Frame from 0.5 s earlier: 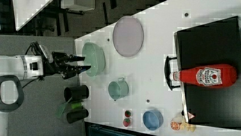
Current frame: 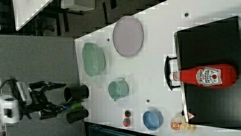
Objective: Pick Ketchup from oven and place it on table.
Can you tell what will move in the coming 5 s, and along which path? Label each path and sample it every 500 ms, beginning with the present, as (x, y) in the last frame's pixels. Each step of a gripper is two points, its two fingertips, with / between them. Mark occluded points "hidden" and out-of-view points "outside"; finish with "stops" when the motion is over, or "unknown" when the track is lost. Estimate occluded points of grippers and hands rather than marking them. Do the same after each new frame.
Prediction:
red ketchup bottle: (206, 76) (206, 76) (206, 76) (206, 76) (206, 76) (205, 76) (181, 80) (164, 79) (151, 75) (139, 71) (139, 72)
black robot gripper: (66, 85)/(83, 101) (112, 78)/(123, 99) (159, 71)/(163, 97) (190, 66)/(191, 94) (203, 62)/(203, 89) (208, 67)/(208, 84) (184, 71)/(184, 88) (165, 71)/(167, 86) (151, 69)/(156, 81) (136, 67)/(145, 76) (130, 63)/(139, 72)

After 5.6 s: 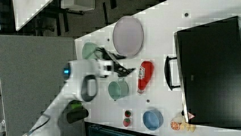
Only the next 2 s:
black robot gripper: (127, 57)/(136, 68) (65, 45)/(79, 58) (77, 62)/(86, 77) (82, 65)/(89, 82) (83, 64)/(90, 82)

